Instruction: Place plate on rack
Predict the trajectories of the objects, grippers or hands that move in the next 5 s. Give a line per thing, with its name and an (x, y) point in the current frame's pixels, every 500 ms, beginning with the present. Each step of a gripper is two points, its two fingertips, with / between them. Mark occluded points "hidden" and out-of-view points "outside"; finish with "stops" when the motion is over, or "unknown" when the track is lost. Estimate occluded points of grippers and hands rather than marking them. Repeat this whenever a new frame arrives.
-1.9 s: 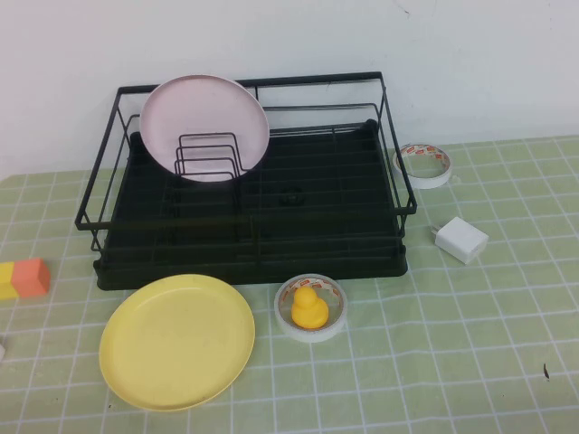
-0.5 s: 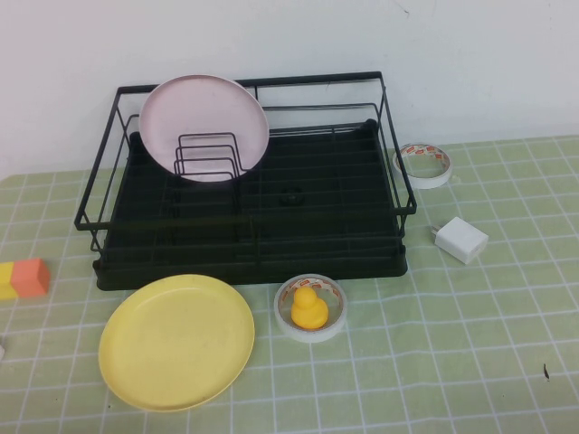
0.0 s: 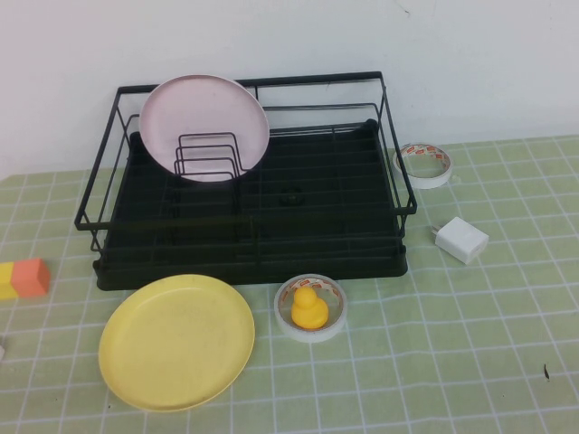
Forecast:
yellow plate: (177, 342) (177, 342) (177, 342) (177, 342) (177, 342) (177, 342) (176, 345) (171, 353) (166, 361) (154, 363) (128, 357)
robot's left gripper: outside outside outside outside outside outside outside outside outside outside/(21, 406) (5, 424)/(50, 386)
robot's right gripper: outside outside outside (465, 317)/(465, 317) (280, 317)/(280, 317) (245, 345)/(254, 345) (232, 346)/(255, 348) (233, 349)/(251, 352) (238, 346)/(244, 347) (232, 331)/(233, 331) (206, 297)/(207, 297)

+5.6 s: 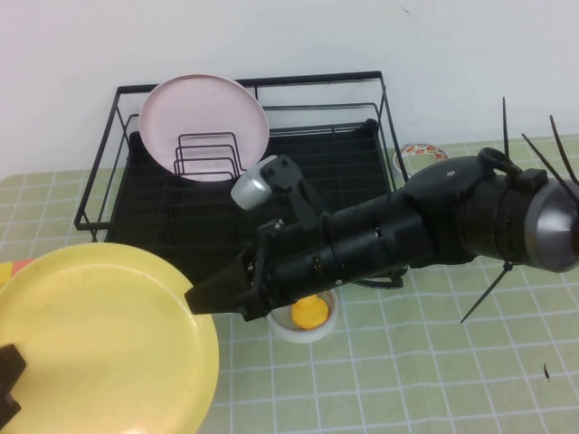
yellow plate: (98, 349) (57, 324) (43, 185) (152, 94) (171, 102) (191, 116) (212, 135) (207, 140) (211, 138) stops
robot's left gripper: (5, 359)/(13, 355) outside outside (125, 39)/(133, 48) (187, 39)/(191, 48) (200, 72)/(202, 80) (201, 89)/(214, 121) (194, 57)/(213, 90) (170, 2)/(172, 4) (29, 20)/(29, 20) outside
robot's right gripper: (189, 299)/(191, 297) (210, 208)/(221, 177) (427, 202)/(427, 201) (509, 214)/(510, 213) (525, 224)/(525, 223) (526, 223)/(526, 223) (526, 223)/(526, 223) outside outside outside outside

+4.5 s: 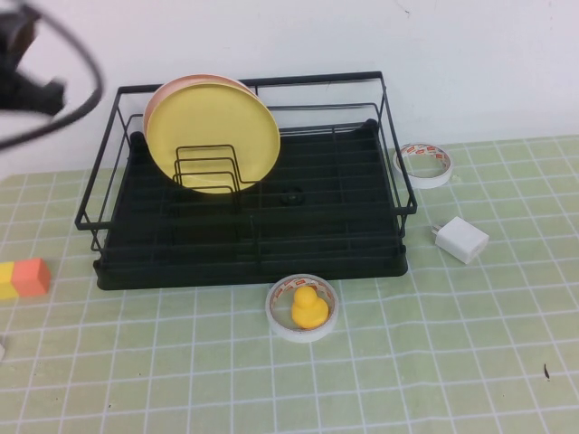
robot's left gripper: (29, 20)/(29, 20) outside outside outside outside outside outside outside outside stops

